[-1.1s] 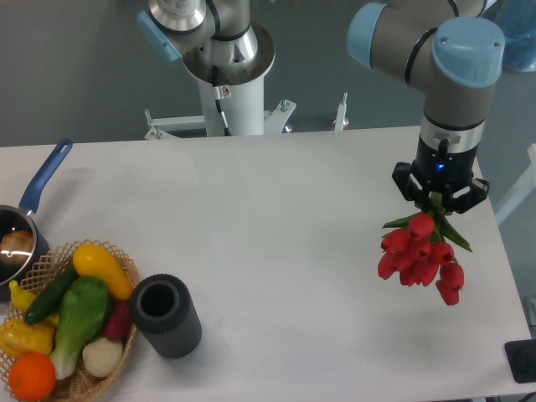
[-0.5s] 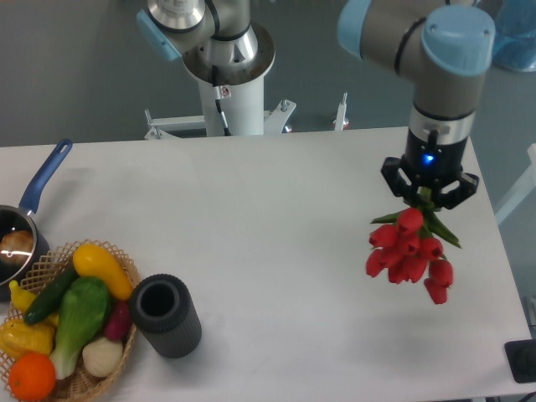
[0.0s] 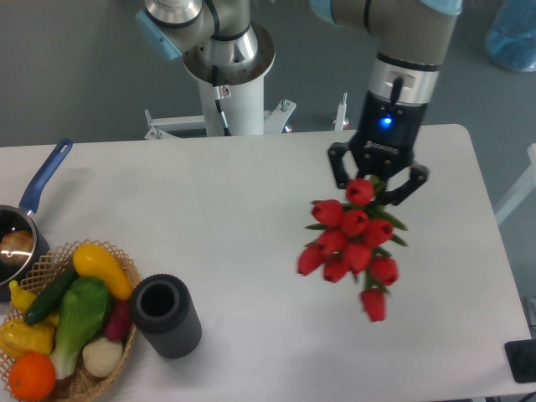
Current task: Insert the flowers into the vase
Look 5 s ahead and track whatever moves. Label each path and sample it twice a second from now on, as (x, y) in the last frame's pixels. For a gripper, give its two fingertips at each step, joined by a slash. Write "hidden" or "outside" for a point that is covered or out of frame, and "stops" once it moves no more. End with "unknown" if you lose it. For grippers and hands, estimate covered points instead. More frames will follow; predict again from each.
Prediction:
red tulip bouquet: (353, 239) (272, 234) (192, 230) (131, 233) (103, 252) (99, 274) (110, 287) (120, 300) (130, 304) (139, 302) (147, 300)
gripper: (360, 217)/(360, 217) (260, 243)/(260, 243) (176, 253)/(176, 253) (154, 234)/(154, 234) (119, 270)/(119, 270) (113, 283)/(113, 283) (115, 301)/(115, 301) (126, 303)/(126, 303) (151, 311)/(150, 309) (167, 322)/(153, 294) (203, 322)/(174, 272)

